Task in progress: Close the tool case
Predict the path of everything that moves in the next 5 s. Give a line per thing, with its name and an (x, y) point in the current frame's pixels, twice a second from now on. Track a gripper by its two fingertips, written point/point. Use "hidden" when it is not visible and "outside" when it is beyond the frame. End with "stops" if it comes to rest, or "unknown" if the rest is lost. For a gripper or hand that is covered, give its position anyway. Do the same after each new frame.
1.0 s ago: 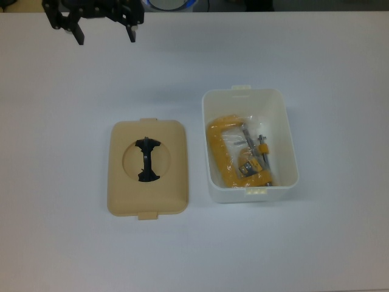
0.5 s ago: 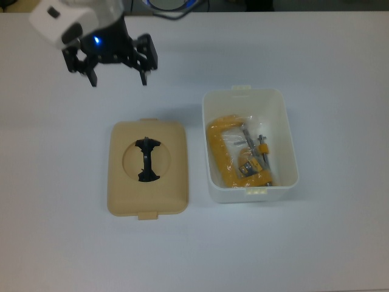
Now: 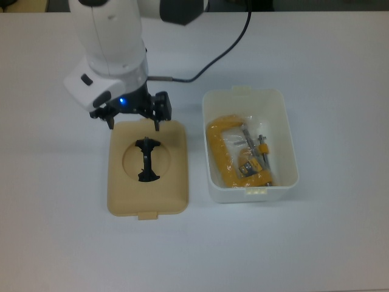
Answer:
tan case lid with black handle: (148, 168) (148, 168) (148, 168) (149, 168) (142, 160) (131, 136) (145, 135) (188, 134) (220, 131) (241, 129) (249, 131)
gripper: (115, 125)/(157, 126) (124, 143)/(163, 146) (130, 153)/(166, 157) (144, 158)/(158, 159) (143, 153)/(147, 153) (128, 124)/(133, 124) (142, 119)/(147, 119) (185, 118)/(190, 118) (221, 114)/(226, 114) (239, 112)/(244, 111) (251, 115)/(256, 115)

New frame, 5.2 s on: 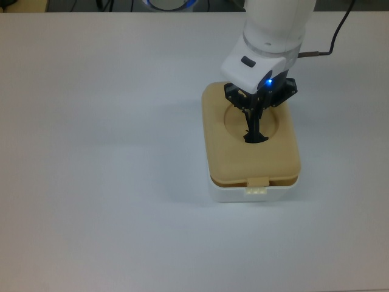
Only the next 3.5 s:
gripper: (253, 117)/(258, 116) (244, 117)/(269, 116) (227, 93)/(272, 91) (202, 64)/(248, 65) (164, 67)/(210, 72) (135, 67)/(181, 74) (120, 61)/(167, 69) (120, 61)/(167, 69)

